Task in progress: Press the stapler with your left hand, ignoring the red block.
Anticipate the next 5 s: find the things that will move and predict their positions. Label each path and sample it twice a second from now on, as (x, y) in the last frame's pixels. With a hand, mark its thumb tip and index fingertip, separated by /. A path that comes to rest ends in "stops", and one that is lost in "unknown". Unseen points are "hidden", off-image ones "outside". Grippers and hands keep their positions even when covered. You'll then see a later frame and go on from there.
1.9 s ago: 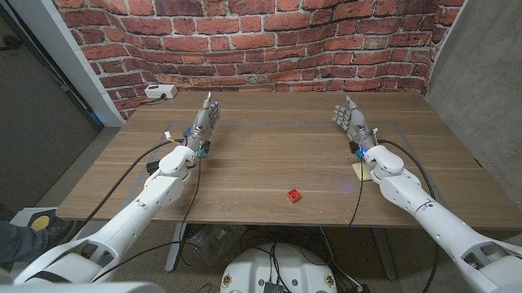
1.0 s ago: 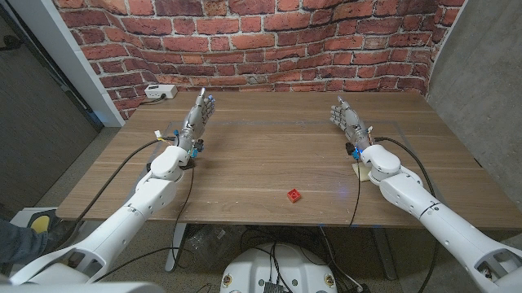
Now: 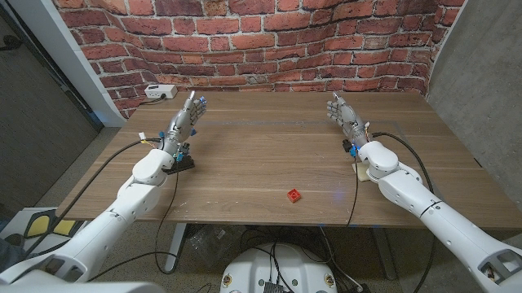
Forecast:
left robot hand: (193, 92)/(203, 98) (185, 98)/(194, 103) (176, 104)/(184, 108) (167, 111)/(175, 114) (156, 120)/(162, 123) (147, 129)/(152, 131) (143, 137)/(146, 139) (144, 142)/(142, 142) (151, 145)/(142, 143) (158, 147)/(144, 143) (166, 150)/(147, 144)
right robot hand: (334, 93)/(328, 103) (330, 91)/(325, 102) (327, 90)/(322, 101) (323, 89)/(319, 100) (321, 87)/(318, 99) (317, 87)/(316, 98) (314, 88)/(313, 100) (311, 90)/(310, 101) (310, 91)/(309, 102) stops

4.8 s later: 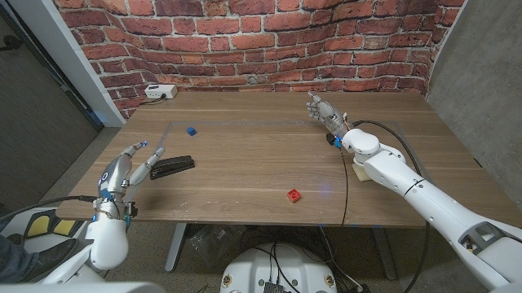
left robot hand: (163, 148)/(145, 143) (169, 154)/(149, 146) (175, 159)/(153, 149) (179, 163)/(156, 153) (180, 166)/(159, 157) (181, 167)/(160, 159) (183, 168)/(162, 160) (184, 169)/(163, 162) stops
right robot hand: (308, 93)/(308, 104) (307, 92)/(306, 104) (306, 91)/(305, 104) (305, 91)/(304, 103) (306, 90)/(303, 103) (306, 89)/(304, 101) (306, 87)/(303, 99) (306, 86)/(302, 97) stops

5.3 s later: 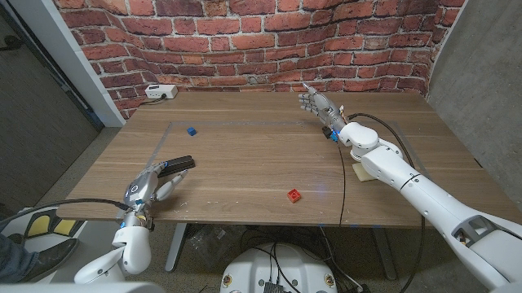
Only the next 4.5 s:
left robot hand: (187, 171)/(166, 164) (189, 168)/(169, 162) (190, 165)/(170, 159) (189, 162)/(170, 156) (187, 156)/(168, 151) (183, 144)/(166, 139) (182, 128)/(168, 124) (185, 114)/(174, 112) (191, 102)/(186, 102) (206, 92)/(200, 97)
right robot hand: (303, 83)/(299, 96) (304, 84)/(301, 96) (306, 84)/(302, 96) (308, 84)/(302, 95) (309, 84)/(303, 96) (311, 84)/(305, 97) (313, 83)/(307, 96) (317, 82)/(309, 95) (321, 79)/(313, 93) (328, 79)/(316, 91)

